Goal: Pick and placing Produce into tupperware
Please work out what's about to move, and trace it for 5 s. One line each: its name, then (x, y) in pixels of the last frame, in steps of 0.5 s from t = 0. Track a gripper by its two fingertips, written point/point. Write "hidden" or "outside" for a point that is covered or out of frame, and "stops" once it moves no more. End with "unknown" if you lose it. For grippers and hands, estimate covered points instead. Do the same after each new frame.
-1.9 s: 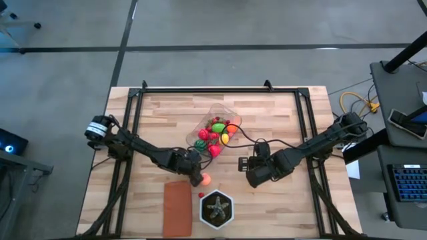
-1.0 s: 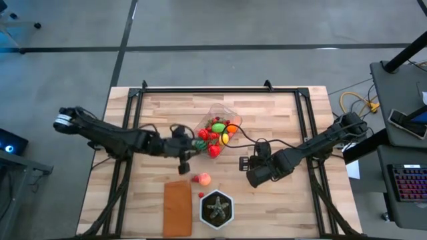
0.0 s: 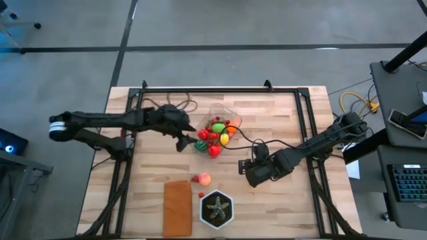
robot's left gripper: (196, 129)/(198, 139) (174, 122)/(178, 129) (168, 116)/(175, 122) (172, 115)/(178, 120) (178, 116)/(183, 121) (175, 115)/(180, 121) (166, 118)/(170, 121) (161, 134)/(163, 137) (156, 142)/(158, 146) stops
robot's right gripper: (245, 164)/(252, 164) (240, 166)/(247, 165) (238, 176)/(246, 176) (230, 179)/(237, 179) (228, 175)/(235, 175) (226, 172)/(232, 170) (222, 167)/(227, 164) (211, 173)/(216, 169) (198, 178)/(203, 173) (199, 178)/(208, 173) (202, 179)/(213, 175)

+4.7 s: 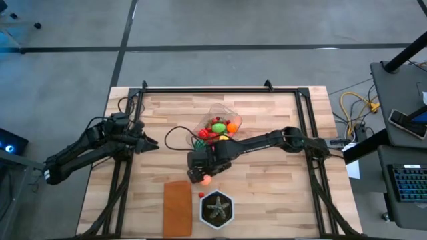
robot's right gripper: (200, 179)/(210, 174) (201, 179)/(213, 175) (200, 178)/(211, 174) (203, 180)/(213, 175) (200, 181)/(210, 176) (202, 179)/(211, 174) (200, 176)/(211, 173) (200, 175)/(212, 174) (201, 174)/(210, 173) (191, 167)/(201, 164) (215, 137)/(226, 135)

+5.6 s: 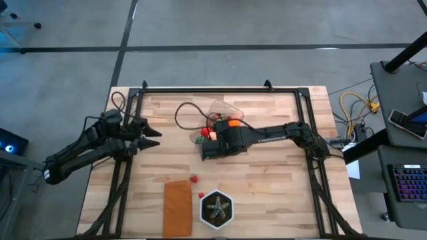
red strawberry: (193, 179) (193, 179) (193, 179) (193, 179) (193, 179) (193, 179) (193, 179) (194, 179) (195, 176) (203, 144) (208, 125)
robot's left gripper: (163, 136)/(161, 143) (168, 117)/(164, 125) (179, 148)/(176, 157) (182, 162)/(181, 172) (190, 170)/(188, 183) (195, 172)/(193, 185) (197, 173)/(195, 186) (197, 175)/(196, 183) (198, 174)/(197, 180) (203, 134)/(203, 140) (206, 125)/(207, 137)
robot's right gripper: (212, 139)/(228, 134) (218, 146)/(234, 143) (218, 141)/(235, 138) (221, 130)/(238, 128) (222, 131)/(238, 127) (223, 130)/(240, 126) (227, 129)/(244, 125) (229, 132)/(246, 128) (230, 127)/(247, 124) (235, 123)/(252, 121) (234, 127)/(251, 126)

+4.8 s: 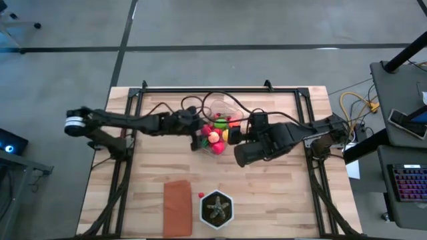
robot's left gripper: (208, 124)/(210, 133) (193, 149)/(191, 163) (197, 173)/(192, 187) (204, 188)/(197, 201) (205, 185)/(201, 198) (205, 189)/(202, 198) (205, 190)/(201, 200) (205, 193)/(201, 203) (205, 193)/(201, 202) stops
robot's right gripper: (234, 126)/(251, 125) (235, 129)/(252, 128) (237, 134)/(254, 133) stops

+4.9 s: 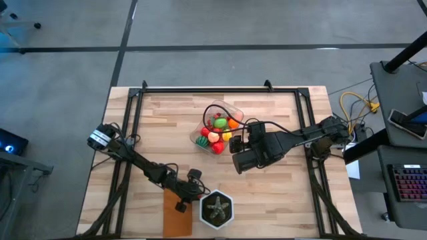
small red berry: (200, 195) (202, 187) (206, 143) (210, 134) (209, 130) stops
robot's left gripper: (204, 195)/(202, 200) (205, 185)/(203, 190) (209, 140)/(208, 145) (213, 125)/(214, 131) (203, 123)/(205, 135) (182, 122)/(182, 133) (174, 127)/(174, 135) (160, 124)/(156, 132) (150, 128)/(143, 138) stops
robot's right gripper: (238, 136)/(255, 134) (238, 136)/(255, 134) (238, 135)/(255, 134) (238, 135)/(255, 135) (238, 137)/(255, 137) (231, 138)/(247, 130) (251, 130)/(265, 121) (254, 145)/(256, 134) (266, 147)/(264, 137) (276, 152)/(269, 141) (277, 160)/(269, 147)

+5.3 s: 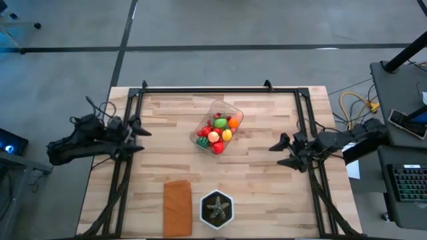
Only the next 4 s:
robot's left gripper: (153, 134)/(147, 146) (157, 128)/(155, 139) (167, 129)/(167, 138) (170, 133)/(170, 139) stops

